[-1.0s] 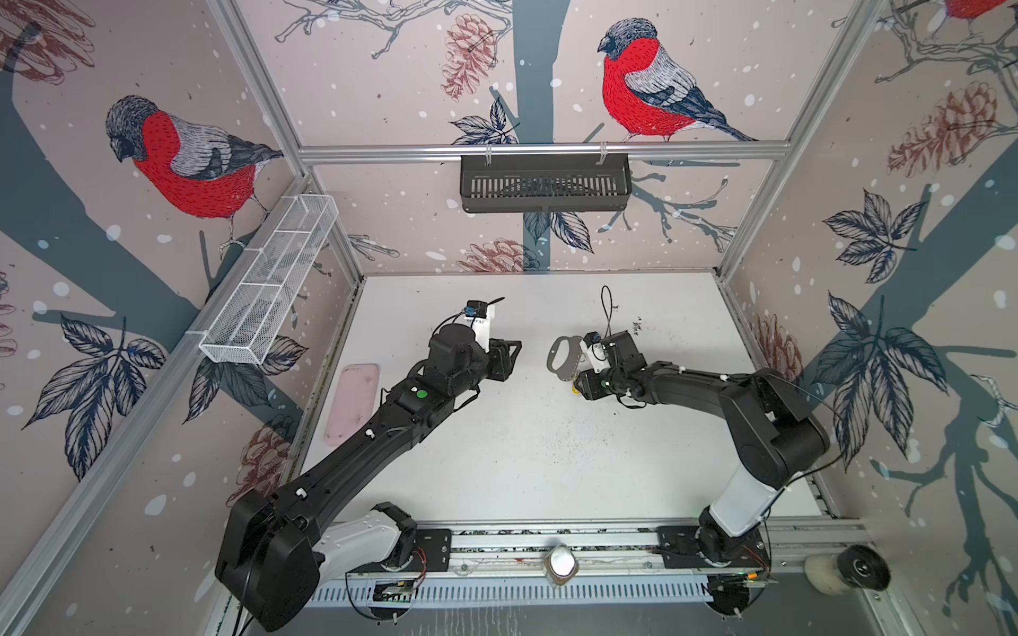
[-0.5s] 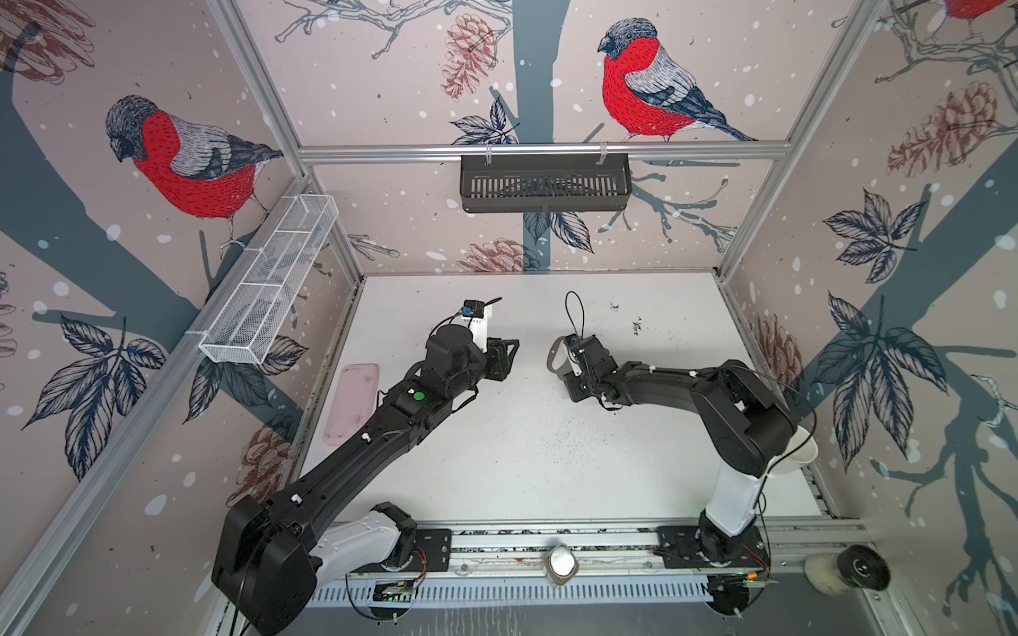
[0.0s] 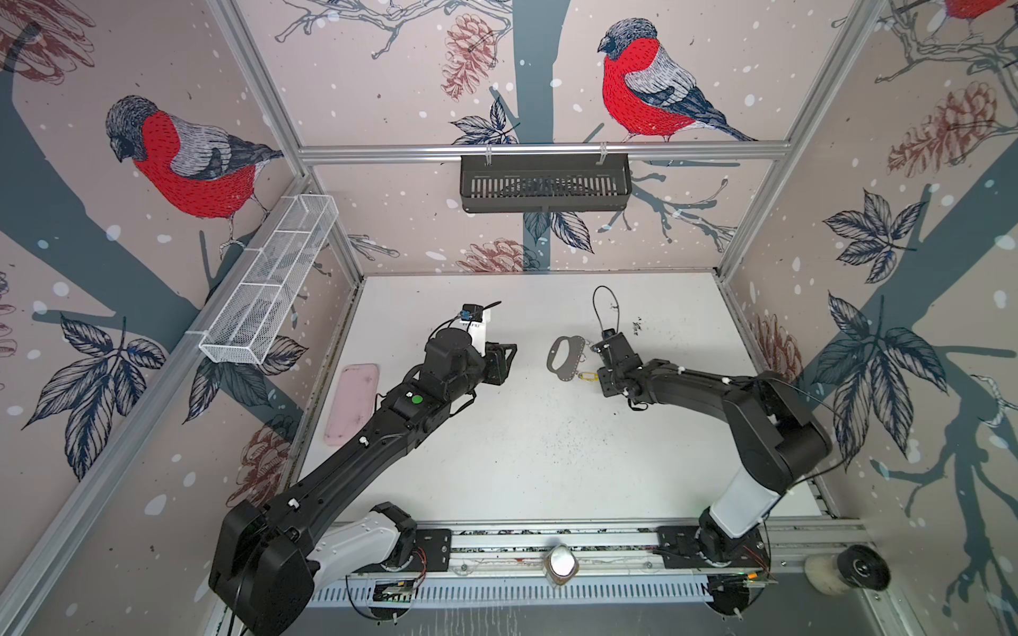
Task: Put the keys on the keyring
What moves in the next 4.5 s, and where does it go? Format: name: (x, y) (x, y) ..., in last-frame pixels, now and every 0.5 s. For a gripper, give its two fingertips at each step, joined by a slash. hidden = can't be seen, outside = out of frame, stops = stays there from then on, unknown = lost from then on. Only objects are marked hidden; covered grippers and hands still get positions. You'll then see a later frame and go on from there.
robot's left gripper: (500, 346)/(516, 347) (499, 346)/(515, 348) (494, 347)/(511, 349) (489, 346)/(507, 348) (467, 327)/(489, 329) (411, 292)/(453, 287) (381, 365)/(420, 356) (384, 377)/(423, 369) (379, 364)/(418, 354) (380, 363)/(419, 353)
robot's right gripper: (607, 378)/(622, 374) (600, 380)/(615, 377) (593, 375)/(607, 372) (618, 344)/(636, 343) (653, 335)/(677, 336) (670, 334)/(710, 342) (697, 342)/(739, 358) (694, 356)/(736, 370) (680, 362)/(721, 371) (668, 354)/(706, 357)

